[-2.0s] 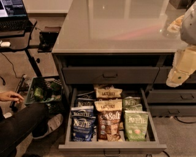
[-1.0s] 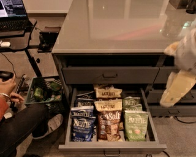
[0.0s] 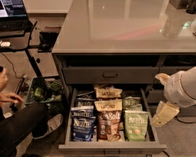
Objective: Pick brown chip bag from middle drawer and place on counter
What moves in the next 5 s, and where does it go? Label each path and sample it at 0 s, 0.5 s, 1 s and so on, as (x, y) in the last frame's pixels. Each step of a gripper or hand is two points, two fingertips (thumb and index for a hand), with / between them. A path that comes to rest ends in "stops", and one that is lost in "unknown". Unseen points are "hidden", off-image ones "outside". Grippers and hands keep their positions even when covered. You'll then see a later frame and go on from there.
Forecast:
robot gripper: (154, 125)/(156, 76) (142, 131)/(148, 87) (130, 135)/(137, 95) (124, 134)/(132, 97) (119, 135)/(130, 100) (114, 135)/(128, 104) (110, 133)/(126, 107) (105, 136)/(121, 109) (101, 139)/(115, 112) (100, 140)/(112, 111) (100, 138)/(110, 111)
hand with wristwatch on the left: (0, 71)/(6, 69) (0, 77)/(11, 71) (2, 78)/(15, 72) outside (0, 76)/(9, 73) (1, 81)/(14, 77) (1, 83)/(11, 77) (1, 85)/(9, 78) (1, 84)/(12, 76) (2, 82)/(15, 75) (3, 82)/(17, 76)
hand, empty on the right: (17, 102)/(23, 101) (17, 102)/(23, 101) (17, 102)/(23, 102) (16, 104)/(23, 103) (15, 104)/(23, 103) (15, 103)/(22, 102) (15, 103)/(22, 103) (14, 104)/(21, 104) (13, 106)/(20, 108) stops

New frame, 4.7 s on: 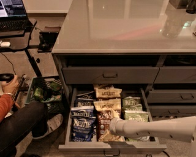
brown chip bag: (108, 121) (108, 122) (108, 122) (107, 123) (107, 125) (109, 117) (112, 105) (115, 95) (115, 91) (117, 70) (120, 48)
robot gripper: (100, 140)/(112, 110) (100, 137)/(109, 112) (100, 133)/(107, 115) (101, 129)/(106, 117) (103, 127)/(104, 120) (105, 119)/(107, 113) (110, 106)/(113, 100) (115, 96)/(117, 90) (114, 92)/(116, 86) (116, 72)/(118, 64) (118, 49)/(121, 40)
hand with wristwatch on the left: (4, 82)/(17, 75) (3, 83)/(17, 77) (2, 84)/(16, 79) (0, 79)/(12, 74) (0, 59)/(4, 55) (1, 52)/(7, 48) outside (0, 87)/(7, 82) (1, 65)/(16, 62) (10, 47)/(28, 48) (11, 47)/(29, 48)
hand, empty on the right: (13, 106)/(20, 108) (13, 106)/(21, 108) (13, 107)/(21, 108) (13, 108)/(21, 107) (13, 108)/(21, 107) (13, 108)/(22, 107) (13, 109)/(21, 107) (12, 109)/(20, 108) stops

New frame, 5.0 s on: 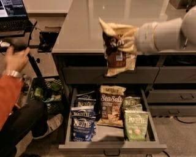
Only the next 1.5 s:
brown chip bag: (120, 48) (121, 37) (121, 33) (127, 41)
robot gripper: (118, 49)/(121, 40) (119, 38)/(122, 28) (119, 34)/(122, 24) (125, 40)/(128, 31)
hand with wristwatch on the left: (11, 47)/(29, 48) (3, 97)/(12, 95) (1, 125)/(11, 122) (0, 106)/(6, 102)

